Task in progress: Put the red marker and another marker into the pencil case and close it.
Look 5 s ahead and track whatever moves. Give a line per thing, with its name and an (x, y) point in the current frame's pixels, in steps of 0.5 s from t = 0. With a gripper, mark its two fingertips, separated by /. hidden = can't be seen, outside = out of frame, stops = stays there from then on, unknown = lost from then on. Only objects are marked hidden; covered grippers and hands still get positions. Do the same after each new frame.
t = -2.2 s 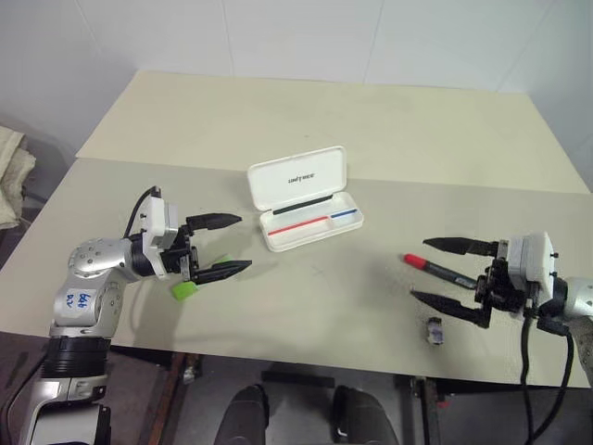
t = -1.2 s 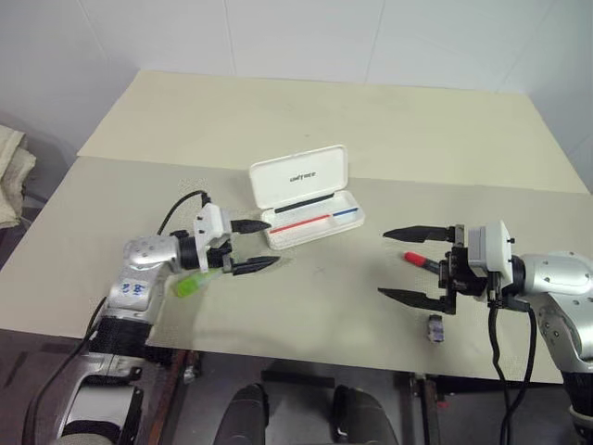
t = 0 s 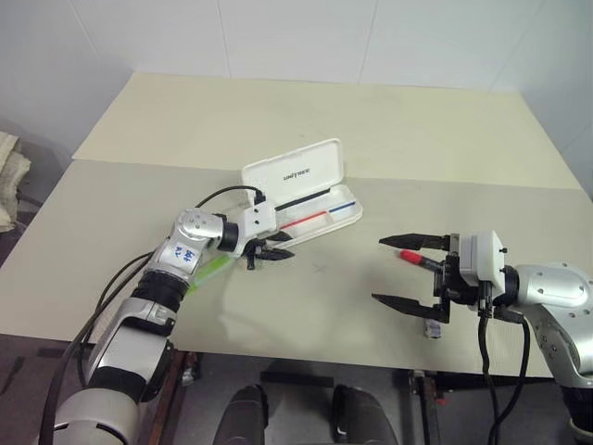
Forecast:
white pencil case: (301, 195) (315, 212) (324, 231) (324, 236) (325, 236) (323, 236) (316, 235) (310, 233) stops
black marker with red cap: (436, 267) (439, 269) (438, 269) (437, 268) (438, 268) (437, 267) (429, 264) (421, 260) (386, 242) (332, 241) (310, 249)
green highlighter: (202, 277) (202, 277) (202, 277) (202, 277) (202, 277) (200, 278) (196, 278) (193, 278) (190, 280) stops
small dark eraser: (433, 325) (435, 328) (435, 327) (434, 325) (434, 325) (433, 324) (427, 320) (421, 314) stops
left gripper: (293, 238)/(296, 255) (295, 252)/(296, 261) (293, 269)/(294, 277) (299, 271)/(299, 297) (311, 266)/(308, 307) (302, 246)/(297, 293) (269, 226)/(266, 276) (253, 227)/(254, 276) (249, 227)/(252, 275) (243, 237)/(247, 284) (238, 244)/(244, 291)
right gripper: (378, 241)/(372, 295) (378, 230)/(369, 284) (378, 227)/(369, 282) (376, 229)/(368, 284) (381, 230)/(372, 282) (409, 231)/(396, 270) (431, 238)/(418, 261) (417, 250)/(413, 262) (382, 237)/(381, 247) (329, 236)/(329, 247) (305, 240)/(307, 261)

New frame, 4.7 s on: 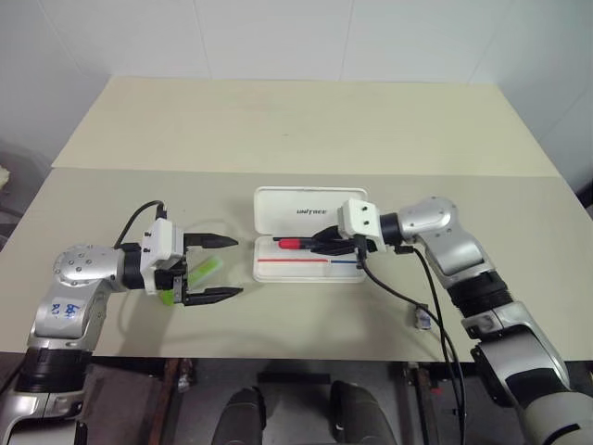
green highlighter: (191, 281) (189, 282) (189, 282) (189, 281) (192, 279) (196, 275) (212, 266) (257, 263) (299, 261) (297, 267) (296, 269)
left gripper: (239, 243)/(244, 289) (231, 248)/(240, 293) (198, 261)/(215, 300) (180, 269)/(201, 302) (186, 265)/(205, 289) (197, 267)/(206, 278) (214, 257)/(222, 271) (260, 253)/(265, 270) (302, 250)/(304, 269) (299, 248)/(303, 283) (291, 240)/(292, 283)
right gripper: (310, 238)/(310, 249) (308, 239)/(311, 265) (336, 228)/(340, 269) (353, 230)/(359, 280) (354, 228)/(357, 278) (353, 225)/(353, 276) (355, 226)/(354, 276) (372, 235)/(365, 285) (389, 244)/(377, 293) (391, 240)/(377, 289) (390, 239)/(375, 288)

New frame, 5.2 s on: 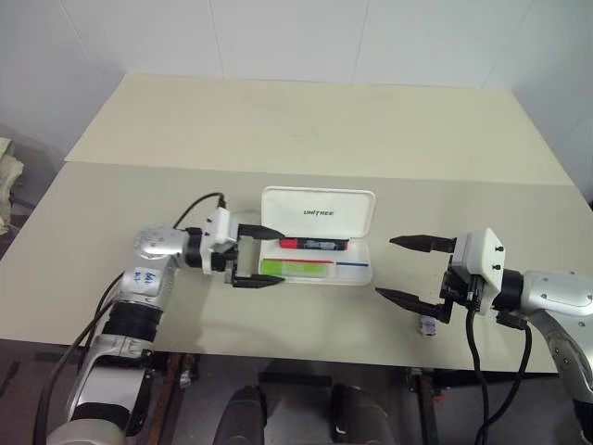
small dark eraser: (428, 324) (428, 323) (427, 322) (426, 321) (426, 320) (424, 314) (391, 289) (357, 263) (350, 267) (346, 271) (346, 271)
left gripper: (285, 236)/(285, 279) (274, 240)/(273, 285) (276, 257)/(273, 306) (278, 270)/(272, 322) (278, 264)/(272, 316) (277, 260)/(271, 311) (268, 255)/(266, 306) (259, 251)/(261, 300) (260, 249)/(263, 298) (258, 246)/(262, 295) (250, 232)/(253, 267)
right gripper: (389, 240)/(374, 289) (403, 257)/(384, 299) (427, 275)/(400, 308) (446, 293)/(413, 316) (445, 307)/(412, 317) (429, 312)/(416, 316) (392, 285)/(385, 293) (355, 258)/(353, 270) (346, 241)/(342, 268) (339, 220)/(332, 264) (372, 219)/(364, 264)

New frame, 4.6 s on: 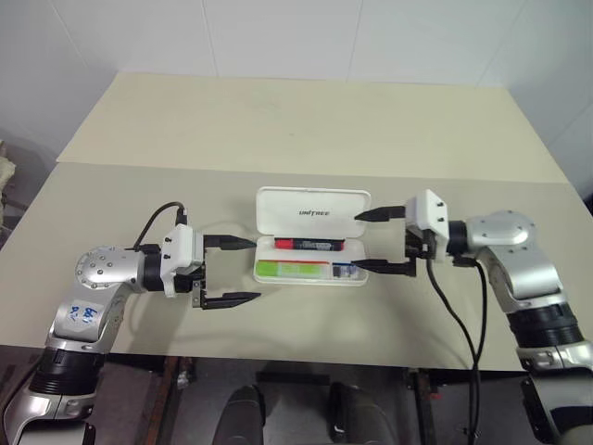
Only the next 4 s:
white pencil case: (312, 235) (312, 235) (312, 235) (312, 235) (314, 239) (316, 250) (315, 258) stops
left gripper: (258, 245)/(261, 294) (248, 229)/(251, 261) (239, 213)/(241, 228) (241, 200)/(242, 204) (260, 193)/(262, 197) (285, 212)/(286, 216) (305, 248)/(306, 251) (303, 247)/(304, 250) (262, 232)/(264, 239)
right gripper: (354, 218)/(350, 262) (377, 220)/(368, 264) (400, 221)/(386, 265) (413, 222)/(396, 265) (412, 222)/(394, 265) (412, 222)/(392, 265) (413, 221)/(390, 263) (408, 220)/(383, 260) (399, 221)/(376, 261)

